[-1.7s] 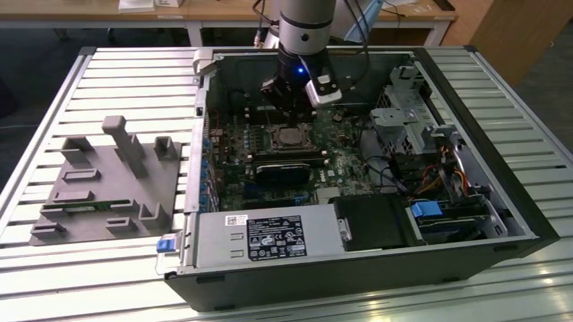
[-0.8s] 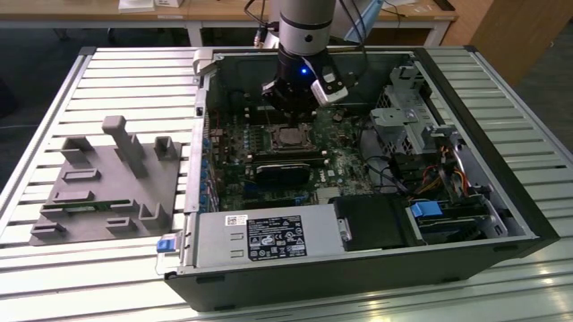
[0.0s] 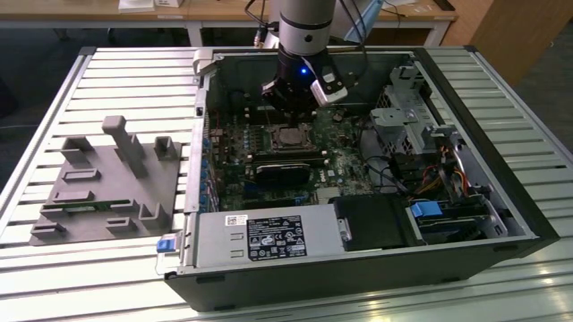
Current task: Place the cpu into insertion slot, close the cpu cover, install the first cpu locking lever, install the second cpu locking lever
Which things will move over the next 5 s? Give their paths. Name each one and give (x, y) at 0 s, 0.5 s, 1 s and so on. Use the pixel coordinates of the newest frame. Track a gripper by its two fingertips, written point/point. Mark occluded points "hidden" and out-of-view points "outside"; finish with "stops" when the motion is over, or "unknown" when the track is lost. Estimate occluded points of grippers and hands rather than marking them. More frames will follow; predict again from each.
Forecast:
gripper: (293, 129)/(293, 129) (293, 129)/(293, 129) (293, 129)/(293, 129) (293, 127)/(293, 127) (293, 125)/(293, 125) (293, 123)/(293, 123) (294, 121)/(293, 121) (288, 122)/(288, 122) (280, 122)/(280, 122) (273, 122)/(273, 122) (267, 123)/(267, 123)

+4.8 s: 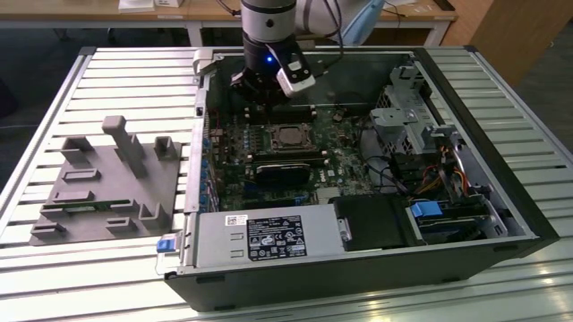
metal cpu locking lever: (268, 117) (268, 117) (268, 117) (269, 117) (270, 117) (271, 116) (272, 116) (275, 117) (278, 117) (282, 118) (285, 118)
gripper: (269, 123)/(269, 123) (264, 122)/(264, 122) (261, 118)/(261, 118) (259, 112)/(259, 112) (258, 109)/(258, 109) (261, 110)/(261, 110) (270, 109)/(270, 109) (278, 109)/(278, 109) (284, 109)/(284, 109) stops

